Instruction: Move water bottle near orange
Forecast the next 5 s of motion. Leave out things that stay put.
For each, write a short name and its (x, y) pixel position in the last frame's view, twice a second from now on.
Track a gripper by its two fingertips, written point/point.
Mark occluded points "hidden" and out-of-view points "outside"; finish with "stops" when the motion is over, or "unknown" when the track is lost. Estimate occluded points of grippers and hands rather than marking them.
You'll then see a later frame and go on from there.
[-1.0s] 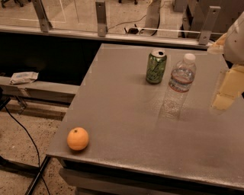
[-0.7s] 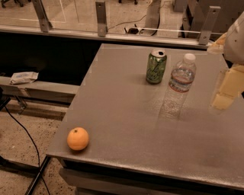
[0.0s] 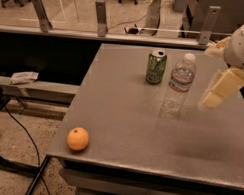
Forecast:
clear plastic water bottle: (179, 88) (179, 88) (179, 88) (179, 88) (180, 88) (162, 79) (144, 69) (120, 80) (105, 96) (105, 98) (105, 99)
robot gripper: (202, 107)/(206, 52) (183, 99)/(193, 54) (168, 90)/(179, 59) (169, 86)/(176, 70) (172, 85)/(177, 72) (154, 81)/(158, 62) (136, 76)/(139, 53) (111, 87)/(112, 62) (96, 101)/(98, 76) (95, 103)/(97, 79) (97, 108)/(97, 76)

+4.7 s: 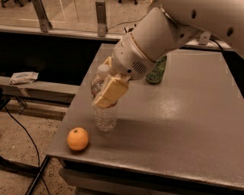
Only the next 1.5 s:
clear plastic water bottle: (104, 98) (106, 100) (107, 101) (108, 102)
robot gripper: (95, 104)/(97, 80) (98, 110)/(97, 75) (101, 117)/(97, 69) (103, 121)/(97, 66)

